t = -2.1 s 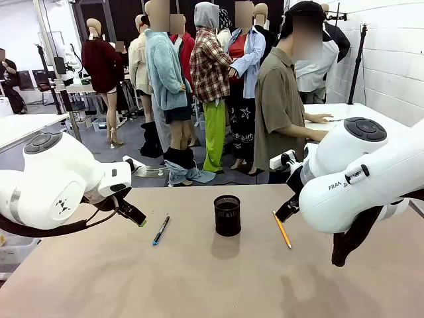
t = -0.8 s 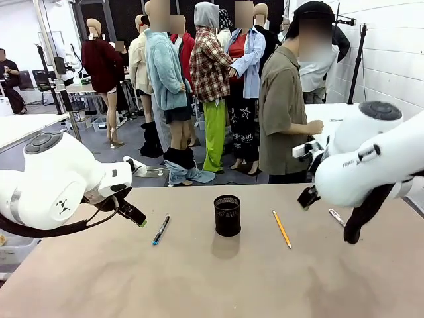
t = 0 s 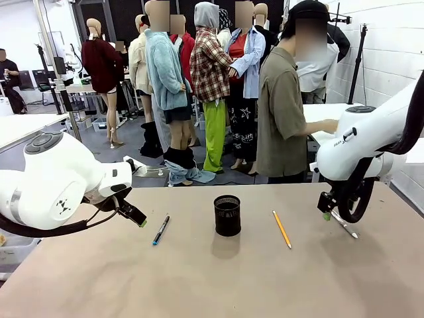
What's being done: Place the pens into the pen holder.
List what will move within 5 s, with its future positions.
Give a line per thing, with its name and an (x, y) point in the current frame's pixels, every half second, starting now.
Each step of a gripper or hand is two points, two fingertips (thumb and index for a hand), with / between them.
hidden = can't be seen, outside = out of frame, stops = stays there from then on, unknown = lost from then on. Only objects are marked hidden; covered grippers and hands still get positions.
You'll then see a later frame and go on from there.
white pen: (344, 224) (344, 224) (344, 224) (341, 221) (338, 219) (325, 202) (283, 162) (235, 146) (205, 166) (210, 175) (215, 183)
hand on the left: (340, 122)/(347, 126) (352, 129)/(360, 132) (353, 129)/(361, 132) (341, 119)/(348, 122) (330, 110)/(334, 113) (322, 104)/(325, 107) (329, 113)/(334, 116) (342, 129)/(349, 131) outside outside (325, 116)/(328, 121)
robot's right gripper: (348, 209)/(326, 218) (350, 210)/(327, 219) (352, 214)/(331, 221) (345, 221)/(334, 225) (341, 225)/(338, 226) (326, 201)/(324, 203) (278, 158)/(277, 160) (228, 147)/(227, 148) (204, 170)/(204, 171) (211, 182)/(210, 183) (213, 184)/(213, 185)

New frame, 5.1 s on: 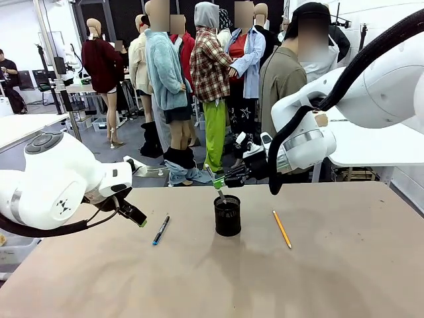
white pen: (216, 185) (220, 192) (224, 209) stops
orange-yellow pencil: hidden hidden hidden hidden hidden hidden hidden hidden (244, 133) (231, 140) (211, 144)
red and black pen: hidden hidden hidden hidden hidden hidden hidden hidden (243, 132) (232, 139) (213, 142)
black and silver pen: (338, 120) (338, 120) (339, 120) hidden hidden hidden hidden hidden hidden (238, 141) (220, 143)
hand on the left: (325, 116)/(328, 121) (335, 115)/(339, 120) (338, 116)/(341, 121) outside outside outside (279, 119)/(282, 124) (258, 123)/(260, 128) (245, 129)/(246, 135) (235, 137)/(236, 144) (217, 141)/(219, 148)
robot's right gripper: (214, 185)/(214, 186) (218, 188)/(217, 191) (227, 182)/(224, 188) (270, 159)/(263, 166) (300, 183)/(290, 190) (309, 185)/(296, 192) (292, 203)/(278, 210) (283, 218)/(268, 225) (282, 222)/(267, 227) (284, 222)/(269, 227) (280, 225)/(276, 226)

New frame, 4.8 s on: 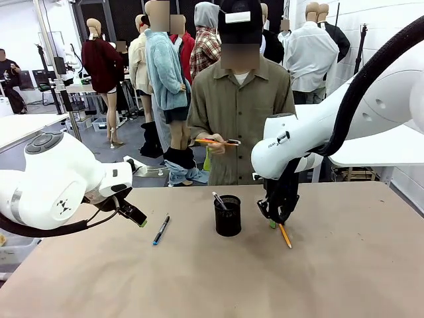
yellow pencil: (282, 229) (286, 230) (291, 226) (296, 220) (290, 207) (290, 192) (339, 193) (326, 174) (295, 135) (244, 128) (227, 144)
orange-yellow pencil: (217, 142) (203, 146) (205, 150) (208, 152) (214, 156) (222, 176) (229, 202) (236, 206) stops
red and black pen: (218, 141) (206, 144) (209, 148) (213, 151) (217, 157) (223, 177) (231, 202) (230, 209) stops
black and silver pen: (225, 141) (213, 145) (215, 150) (218, 153) (222, 162) (227, 186) (228, 207) (227, 211) (229, 215) stops
hand on the left: (222, 140)/(224, 147) (209, 143)/(212, 150) (211, 147)/(214, 154) (214, 149)/(216, 156) (220, 157)/(218, 164) (229, 179)/(226, 185) (237, 197)/(232, 205) (226, 184)/(218, 191) (211, 188)/(205, 197) outside outside
robot's right gripper: (282, 223)/(272, 226) (281, 225)/(279, 226) (290, 221)/(288, 221) (293, 215)/(291, 215) (280, 199)/(279, 200) (283, 187)/(282, 188) (335, 188)/(335, 189) (322, 167)/(322, 168) (293, 129)/(293, 130) (240, 123)/(239, 124) (225, 141)/(224, 142)

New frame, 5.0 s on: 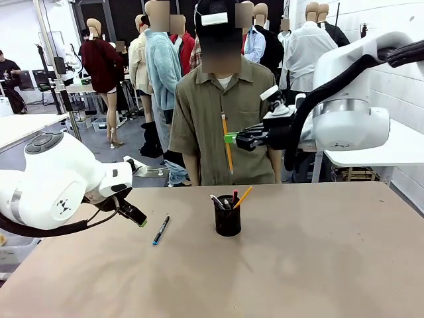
yellow pencil: (227, 144) (221, 161) (220, 175) (221, 183) (222, 188) (221, 190) (223, 188) (225, 184) (223, 191) (223, 203) (223, 203)
robot's right gripper: (225, 141)/(224, 142) (218, 158)/(217, 159) (217, 169)/(216, 169) (218, 176)/(217, 176) (219, 182)/(218, 183) (221, 182)/(217, 185) (228, 175)/(222, 179) (229, 174)/(223, 177) (228, 176)/(220, 181) (233, 176)/(220, 186) (249, 165)/(236, 174)

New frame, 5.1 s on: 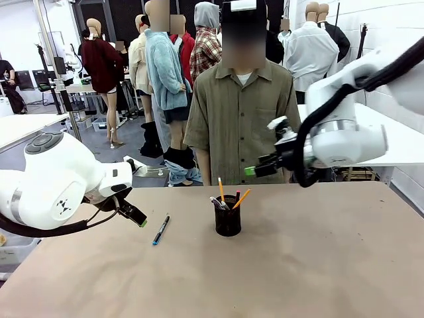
robot's left gripper: (143, 224)/(123, 211) (143, 224)/(123, 211) (143, 224)/(123, 211) (143, 224)/(123, 211) (143, 224)/(123, 211) (149, 218)/(129, 206) (164, 214)/(145, 205) (170, 221)/(151, 214) (172, 231)/(153, 224) (167, 231)/(157, 227) (161, 231)/(158, 229)
robot's right gripper: (258, 162)/(245, 172) (308, 166)/(294, 174) (347, 171)/(327, 176) (387, 158)/(360, 165) (376, 153)/(351, 163) stops

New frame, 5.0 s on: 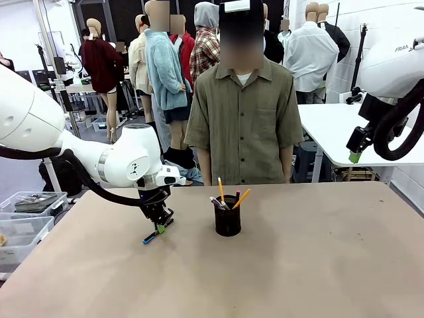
black marker with blue cap: (158, 231) (157, 222) (162, 191) (176, 160) (202, 151) (222, 152) (228, 156) (239, 167) (238, 177) (234, 184) (234, 190)
robot's left gripper: (161, 231)/(158, 229) (161, 223)/(158, 222) (166, 191)/(164, 190) (172, 154)/(171, 153) (209, 148)/(208, 147) (223, 149)/(221, 147) (230, 155)/(229, 154) (241, 167)/(241, 166) (240, 177)/(240, 175) (236, 185)/(235, 184) (235, 191)/(234, 189)

